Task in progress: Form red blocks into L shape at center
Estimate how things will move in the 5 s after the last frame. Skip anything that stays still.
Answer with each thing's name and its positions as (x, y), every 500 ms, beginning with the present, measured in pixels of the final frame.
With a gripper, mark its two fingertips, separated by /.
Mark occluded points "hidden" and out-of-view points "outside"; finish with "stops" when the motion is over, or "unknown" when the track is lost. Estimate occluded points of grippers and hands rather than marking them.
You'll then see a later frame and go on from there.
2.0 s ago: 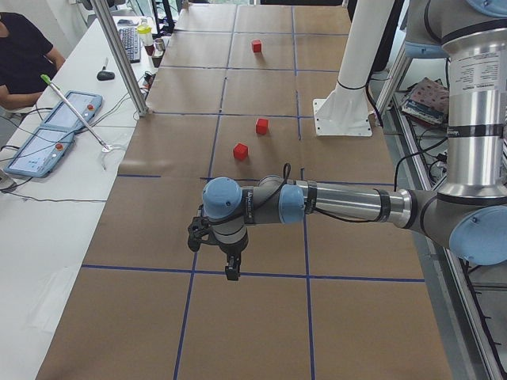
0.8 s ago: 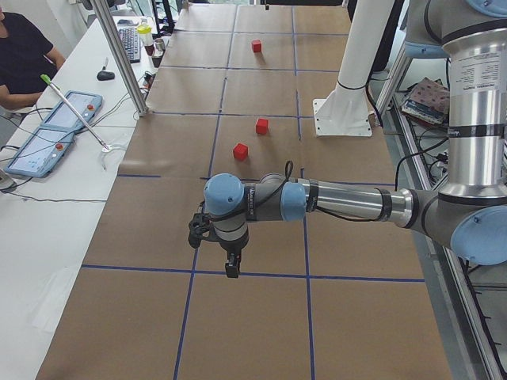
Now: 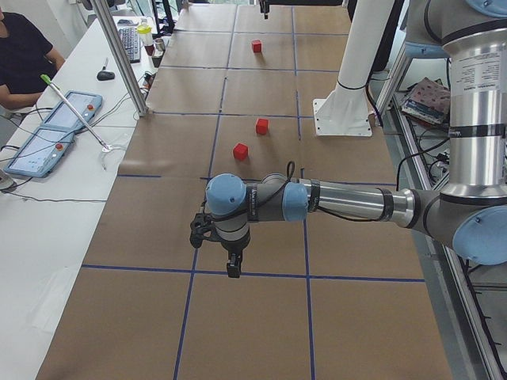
red cube: (257, 46) (257, 46) (257, 46) (257, 46) (257, 46) (259, 68) (261, 89) (262, 102) (262, 108) stops
robot's right gripper: (265, 30)/(261, 24) (262, 41)/(258, 34) (261, 45)/(257, 39) (260, 51)/(256, 44) (258, 51)/(256, 47) (256, 68)/(255, 64) (261, 93)/(260, 89) (263, 111)/(263, 105) (262, 116)/(263, 110) (260, 118)/(261, 112) (259, 119)/(260, 113)

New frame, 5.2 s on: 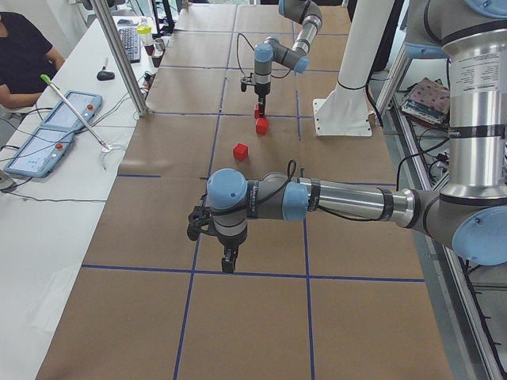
robot's left gripper: (231, 268)/(238, 239) (231, 268)/(238, 240) (231, 268)/(238, 240) (232, 266)/(238, 238) (232, 248)/(240, 222) (227, 205)/(237, 183) (236, 150)/(242, 132) (256, 129)/(261, 114) (266, 126)/(271, 113) (263, 131)/(267, 118) (261, 133)/(264, 121)
robot's right gripper: (259, 118)/(260, 112) (259, 118)/(260, 112) (259, 118)/(260, 110) (260, 116)/(260, 106) (258, 98)/(259, 89) (258, 79)/(258, 71) (258, 64)/(257, 57) (258, 60)/(257, 52) stops

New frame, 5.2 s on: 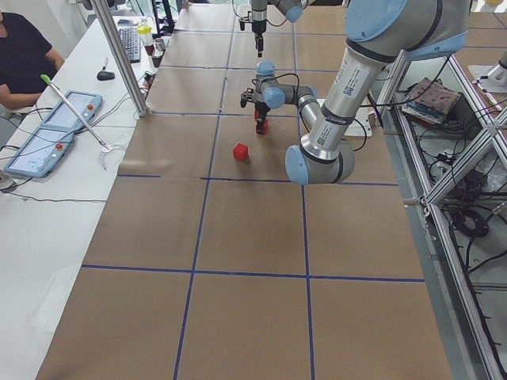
red cube: (261, 126) (255, 124) (249, 122) (243, 117) (242, 113) (245, 112) (246, 112) stops
robot's left gripper: (260, 134)/(263, 123) (257, 133)/(259, 126) (245, 130)/(247, 123) (240, 123)/(241, 116) (239, 118)/(240, 112) (244, 118)/(245, 112) (246, 118)/(246, 111) (248, 118)/(248, 111) (248, 118)/(249, 111) (249, 120)/(249, 110) (249, 116)/(250, 104)

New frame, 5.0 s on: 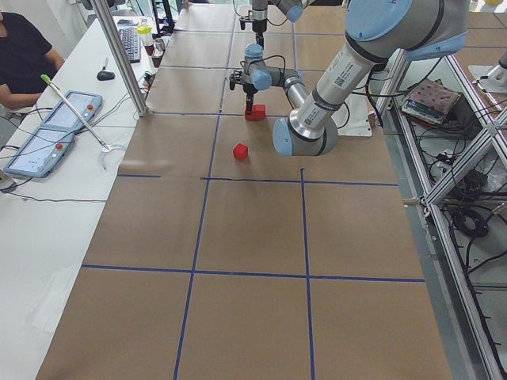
red cube: (240, 151) (240, 151) (240, 151) (240, 151) (240, 151) (240, 151) (239, 149) (238, 146) (237, 142) (244, 130) (249, 121)
robot's left gripper: (249, 116)/(250, 104) (238, 116)/(240, 104) (230, 136)/(236, 123) (227, 148)/(235, 136) (230, 155)/(238, 142) (232, 156)/(240, 143) (235, 156)/(243, 144) (236, 154)/(241, 147) (235, 145)/(236, 137) (245, 132)/(240, 124) (254, 129)/(246, 124)

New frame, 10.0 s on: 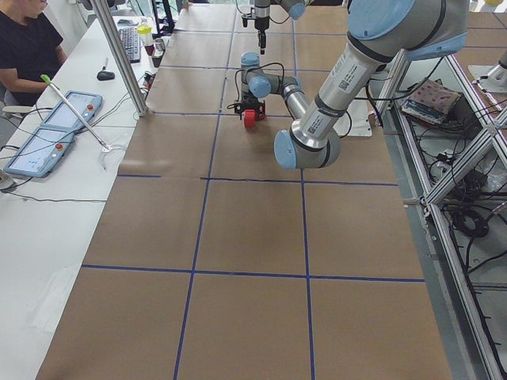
robot's left gripper: (257, 120)/(242, 120) (258, 117)/(240, 117) (257, 112)/(239, 112) (261, 120)/(244, 113) (253, 149)/(241, 136) (235, 196)/(232, 176) (222, 248)/(227, 222) (235, 266)/(240, 239) (240, 267)/(244, 239) (241, 264)/(245, 237) (241, 263)/(245, 235)
robot's right gripper: (262, 56)/(260, 49) (262, 56)/(260, 49) (261, 55)/(260, 47) (257, 46)/(258, 39) (253, 32)/(253, 26) (255, 21)/(255, 14) (258, 15)/(259, 8) (261, 13)/(260, 6) stops

